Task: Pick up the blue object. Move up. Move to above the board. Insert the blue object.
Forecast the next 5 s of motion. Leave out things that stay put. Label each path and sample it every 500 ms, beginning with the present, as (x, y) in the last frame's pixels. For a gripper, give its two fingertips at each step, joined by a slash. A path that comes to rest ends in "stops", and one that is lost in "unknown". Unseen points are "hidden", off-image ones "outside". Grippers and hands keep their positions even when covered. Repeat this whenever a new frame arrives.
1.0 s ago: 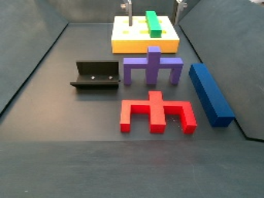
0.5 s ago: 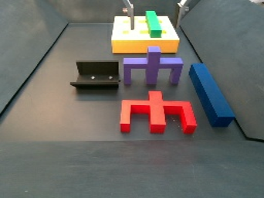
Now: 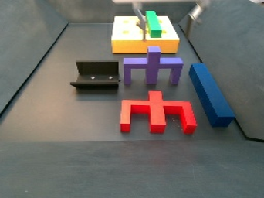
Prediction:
long blue bar: (210, 93) (210, 93) (210, 93) (210, 93) (210, 93) (210, 93) (207, 92) (207, 89) (206, 87) (211, 74) hidden
gripper: (145, 39)/(186, 38) (169, 60)/(205, 61) (181, 70)/(216, 71) (193, 82)/(225, 83) (189, 86)/(221, 88) (188, 91)/(219, 92) (196, 90)/(210, 90) (197, 88)/(211, 88) (197, 85)/(211, 86) (200, 73)/(214, 74) (217, 27)/(235, 28)

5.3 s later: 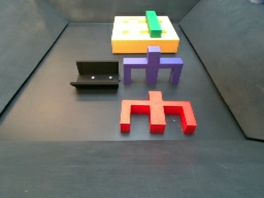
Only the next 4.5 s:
long blue bar: hidden hidden hidden hidden hidden (124, 2) (128, 11) (132, 21) (134, 24) (134, 24)
gripper: outside outside outside outside outside outside (120, 10)/(130, 10) (126, 22)/(136, 22) (129, 23)/(138, 23) (128, 24)/(138, 24)

